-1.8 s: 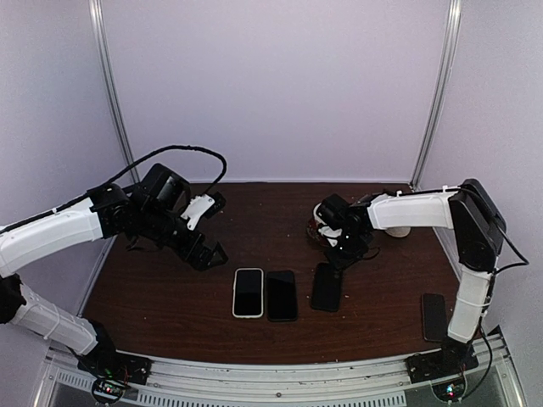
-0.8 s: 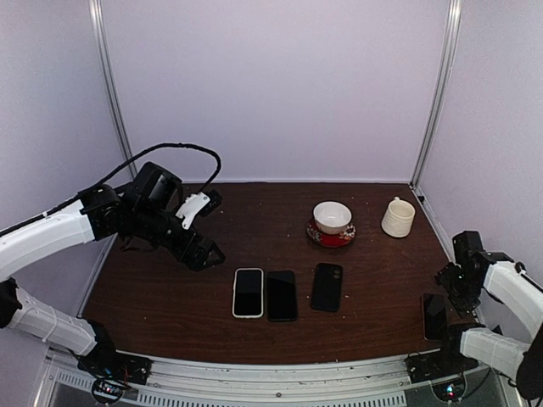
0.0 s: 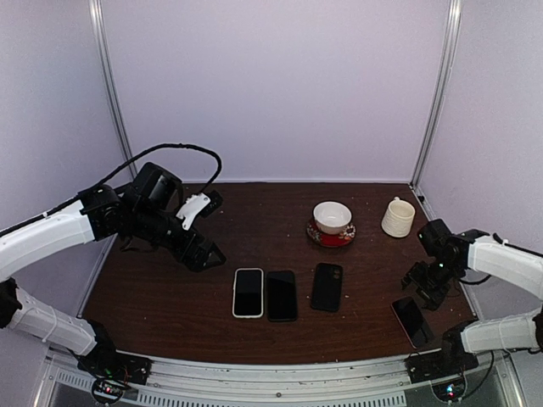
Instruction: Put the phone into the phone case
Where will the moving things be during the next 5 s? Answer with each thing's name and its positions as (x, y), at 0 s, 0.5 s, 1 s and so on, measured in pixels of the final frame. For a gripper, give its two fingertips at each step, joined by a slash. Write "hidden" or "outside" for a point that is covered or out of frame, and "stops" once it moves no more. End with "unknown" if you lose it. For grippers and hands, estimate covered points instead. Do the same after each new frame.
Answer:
black phone with purple edge: (412, 321) (412, 321) (412, 321) (412, 321) (412, 321) (414, 327) (407, 326) (403, 326) (403, 326) (403, 326) (397, 330)
robot's left gripper: (203, 241)/(224, 261) (205, 241)/(226, 261) (209, 244)/(229, 264) (227, 253)/(243, 270) (345, 309)/(349, 327) (378, 316)/(379, 334) (371, 320)/(372, 336) (367, 306)/(369, 326) (376, 309)/(380, 336) (371, 304)/(377, 329) (338, 293)/(347, 317)
robot's right gripper: (404, 288)/(422, 305) (403, 298)/(433, 315) (392, 303)/(420, 322) (380, 265)/(410, 279) (408, 280)/(436, 290) (404, 299)/(424, 307) (384, 296)/(397, 301) (397, 285)/(423, 294) (404, 299)/(433, 315) (405, 297)/(425, 321) (367, 298)/(383, 307)

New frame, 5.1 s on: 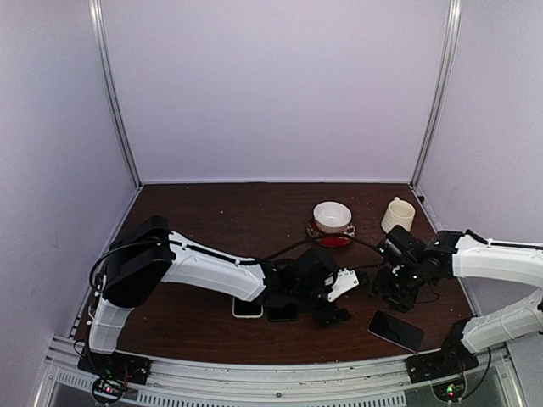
black phone with purple edge: (395, 331) (395, 331) (395, 331) (395, 331) (388, 329) (375, 325) (383, 317) (390, 313) stops
robot's left gripper: (342, 295)/(350, 318) (362, 301)/(370, 325) (364, 313)/(361, 342) (358, 311)/(357, 339) (367, 304)/(370, 332) (352, 309)/(355, 335) (354, 292)/(357, 321) (331, 250)/(342, 278) (303, 248)/(316, 266) (292, 266)/(305, 281) (300, 262)/(310, 273)
robot's right gripper: (370, 296)/(388, 305) (409, 305)/(433, 329) (405, 302)/(424, 328) (387, 289)/(414, 312) (405, 322)/(430, 344) (381, 306)/(403, 326) (384, 278)/(416, 294) (399, 262)/(433, 264) (378, 298)/(410, 295) (371, 312)/(401, 305) (371, 312)/(397, 305)

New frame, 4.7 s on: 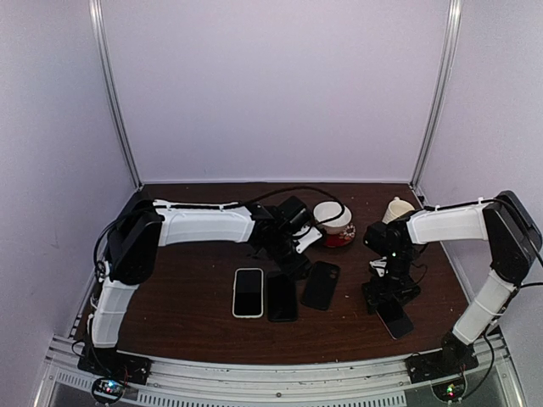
black phone with purple edge: (390, 313) (384, 310) (382, 303) (387, 292) (354, 280) (334, 281) (335, 287) (336, 288) (335, 283) stops
black phone case: (320, 285) (320, 285) (324, 286) (333, 289) (335, 290) (335, 290) (335, 290) (336, 289) (335, 286) stops
robot's left gripper: (295, 263)/(307, 278) (296, 269)/(306, 280) (299, 276)/(305, 283) (320, 306)/(325, 312) (267, 242)/(280, 250) (258, 251)/(273, 262) stops
robot's right gripper: (371, 312)/(401, 304) (369, 308)/(393, 303) (367, 293)/(391, 291) (379, 282)/(403, 281) (337, 261)/(364, 262) (322, 271)/(349, 270) (319, 275)/(345, 274) (322, 276)/(348, 274) (321, 271)/(347, 269) (323, 263)/(349, 262) (323, 270)/(348, 270)

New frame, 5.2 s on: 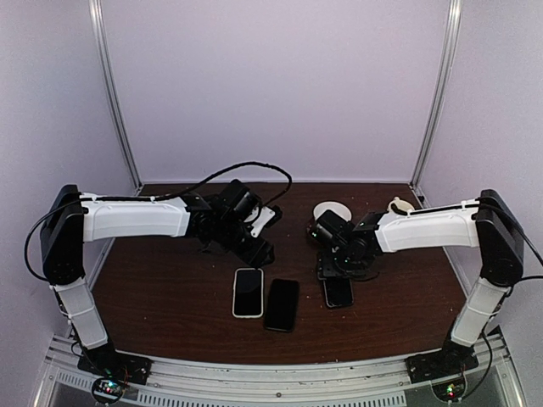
robot's left gripper: (258, 250)/(273, 261) (260, 253)/(275, 264) (290, 271)/(300, 280) (295, 275)/(306, 283) (294, 271)/(306, 280) (265, 237)/(280, 244) (264, 236)/(279, 244) (262, 235)/(277, 243) (263, 240)/(279, 248) stops
robot's right gripper: (322, 272)/(347, 272) (319, 282)/(351, 280) (340, 283)/(354, 282) (341, 293)/(348, 292) (338, 288)/(349, 285) (320, 283)/(329, 280) (309, 290)/(317, 289) (310, 291)/(321, 289) (321, 277)/(355, 268) (323, 295)/(355, 289) (324, 295)/(349, 291)

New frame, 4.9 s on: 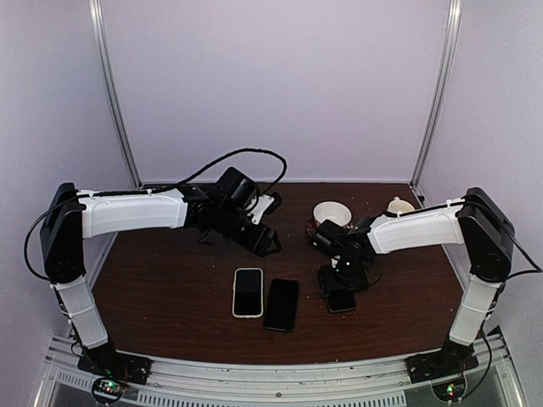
black phone with purple edge: (339, 287) (334, 281) (329, 274) (327, 270) (323, 279) (324, 284) (325, 288) stops
black phone case: (339, 288) (334, 281) (329, 275) (327, 270) (323, 279) (324, 285) (325, 289) stops
robot's left gripper: (264, 241)/(279, 250) (287, 249)/(304, 252) (314, 255)/(325, 257) (319, 260)/(322, 261) (314, 267)/(318, 269) (317, 273)/(318, 279) (318, 277)/(318, 283) (317, 279)/(317, 292) (324, 272)/(324, 274) stops
robot's right gripper: (324, 294)/(349, 291) (325, 289)/(348, 282) (322, 279)/(345, 270) (318, 282)/(340, 271) (317, 282)/(341, 266) (328, 278)/(335, 257) (332, 280)/(333, 275) (337, 282)/(337, 277) (337, 282)/(337, 278) (338, 280)/(339, 275) (338, 276)/(338, 274)

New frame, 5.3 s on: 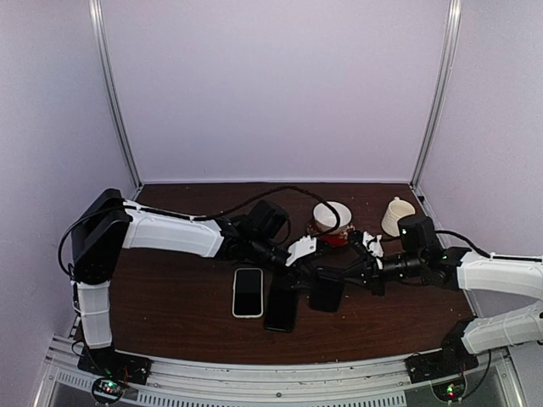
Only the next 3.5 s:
black phone with purple edge: (327, 290) (323, 290) (320, 307) stops
black phone case: (327, 290) (323, 291) (320, 308) stops
robot's left gripper: (317, 278)/(316, 289) (305, 262)/(306, 275) (259, 235)/(271, 248) (223, 263)/(238, 274) (216, 269)/(222, 274) (235, 278)/(239, 281) (200, 249)/(217, 258) (129, 230)/(161, 236)
robot's right gripper: (339, 276)/(339, 275) (337, 267)/(338, 266) (324, 283)/(325, 283) (325, 287)/(330, 287) (338, 276)/(348, 275) (355, 266)/(366, 265) (390, 244)/(415, 247) (407, 240)/(436, 243)

